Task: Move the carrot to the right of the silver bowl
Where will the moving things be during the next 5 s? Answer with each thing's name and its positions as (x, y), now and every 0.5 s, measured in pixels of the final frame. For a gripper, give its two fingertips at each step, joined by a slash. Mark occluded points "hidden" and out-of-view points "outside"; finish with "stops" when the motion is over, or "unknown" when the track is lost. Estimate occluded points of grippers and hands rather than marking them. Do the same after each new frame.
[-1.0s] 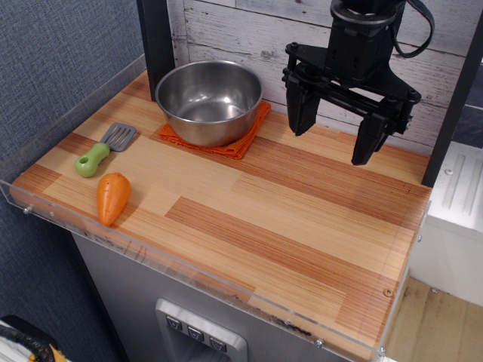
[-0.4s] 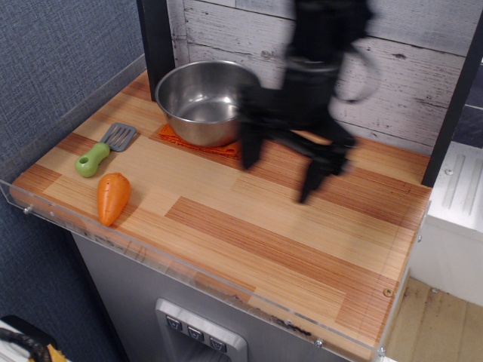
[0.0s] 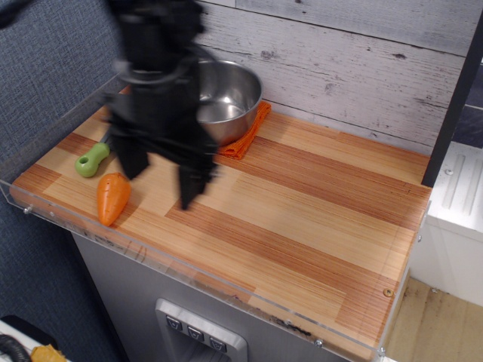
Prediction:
orange toy carrot: (113, 198) (113, 198) (113, 198) (106, 195) (98, 193) (109, 164) (195, 124) (289, 146) (328, 161) (333, 168) (335, 167)
black robot gripper: (134, 177)/(186, 209) (105, 190)/(152, 214) (75, 202)/(118, 219) (77, 208)/(115, 220) (79, 213)/(111, 222) (90, 185)/(127, 192) (175, 143)/(218, 150) (268, 165)/(309, 172) (307, 179)/(345, 185) (303, 181)/(354, 192) (282, 113)/(345, 122)

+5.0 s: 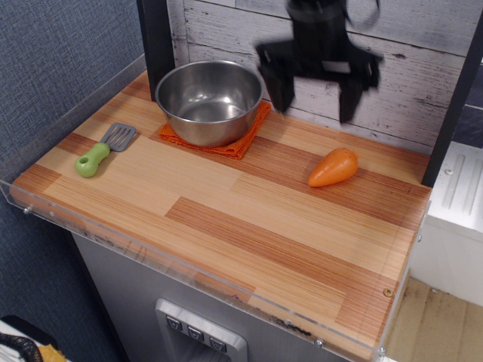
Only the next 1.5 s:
black robot gripper: (282, 113)/(345, 122) (189, 116)/(248, 133) (169, 138)/(222, 158) (168, 138)/(221, 158)

